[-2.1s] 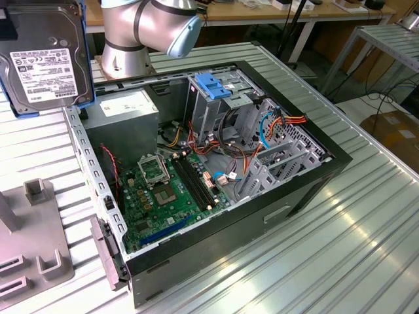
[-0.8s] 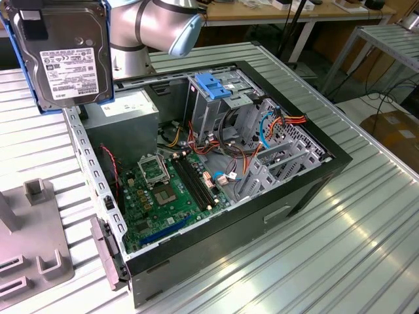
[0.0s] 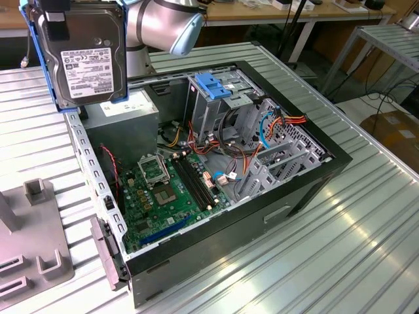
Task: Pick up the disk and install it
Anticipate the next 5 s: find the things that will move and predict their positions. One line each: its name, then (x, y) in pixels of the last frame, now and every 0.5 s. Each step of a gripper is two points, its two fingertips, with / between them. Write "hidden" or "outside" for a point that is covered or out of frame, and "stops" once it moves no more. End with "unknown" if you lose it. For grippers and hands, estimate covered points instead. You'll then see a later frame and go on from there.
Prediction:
hard disk in blue caddy: (81, 55) (93, 55) (104, 55) (116, 55) (128, 55) (139, 54) (151, 54) (156, 56) stops
gripper: (58, 30)/(63, 41) (67, 30)/(73, 41) (82, 30)/(88, 41) (95, 30)/(101, 41) (112, 29)/(119, 40) (125, 29)/(132, 39) (131, 30)/(138, 40) (135, 32)/(142, 42) stops

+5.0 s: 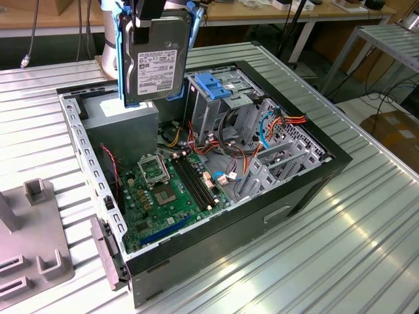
hard disk in blue caddy: (156, 56) (157, 58) (159, 60) (162, 64) (165, 68) (167, 72) (170, 76) (177, 78) (183, 79) (189, 79) (195, 78)
gripper: (136, 33)/(143, 43) (136, 34)/(144, 44) (137, 35)/(145, 46) (139, 37)/(146, 48) (147, 47)/(155, 58) (148, 49)/(156, 60) (151, 53)/(160, 65) (156, 57)/(165, 68) (163, 57)/(172, 68) (172, 56)/(180, 67) (178, 55)/(187, 66)

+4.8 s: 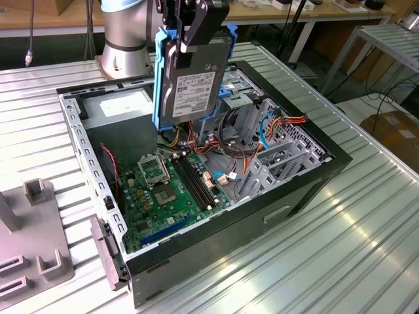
hard disk in blue caddy: (194, 78) (197, 78) (200, 80) (204, 85) (209, 91) (215, 97) (225, 100) (237, 98) (247, 99) (255, 102) (261, 107)
gripper: (176, 56)/(185, 67) (180, 55)/(189, 66) (181, 57)/(191, 68) (186, 62)/(196, 73) (191, 68)/(201, 80) (196, 74)/(207, 86) (210, 76)/(220, 88) (224, 75)/(235, 86) (236, 74)/(247, 86) (243, 82)/(254, 93) (249, 84)/(261, 96)

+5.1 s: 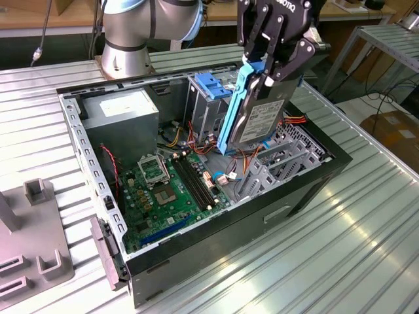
hard disk in blue caddy: (263, 107) (272, 106) (277, 108) (282, 110) (288, 112) (293, 113) (298, 114) (301, 116) (301, 118) stops
gripper: (251, 84)/(262, 96) (261, 84)/(273, 95) (266, 86)/(278, 98) (274, 87)/(286, 98) (284, 86)/(296, 97) (289, 87)/(301, 98) (294, 92)/(307, 103) (296, 93)/(308, 104) (295, 96)/(307, 106) stops

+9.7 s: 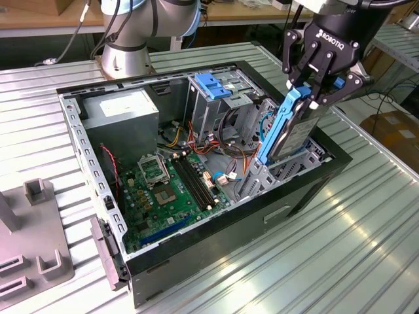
hard disk in blue caddy: (297, 125) (297, 125) (297, 125) (296, 125) (296, 126) (296, 126) (295, 127) (294, 129) (292, 132) (290, 137) (287, 141)
gripper: (291, 104)/(303, 114) (291, 104)/(303, 115) (291, 104)/(303, 115) (291, 104)/(303, 115) (291, 104)/(303, 115) (291, 104)/(303, 115) (290, 105)/(302, 116) (289, 108)/(300, 118) (287, 111)/(298, 122) (285, 115)/(296, 125) (282, 120)/(293, 131)

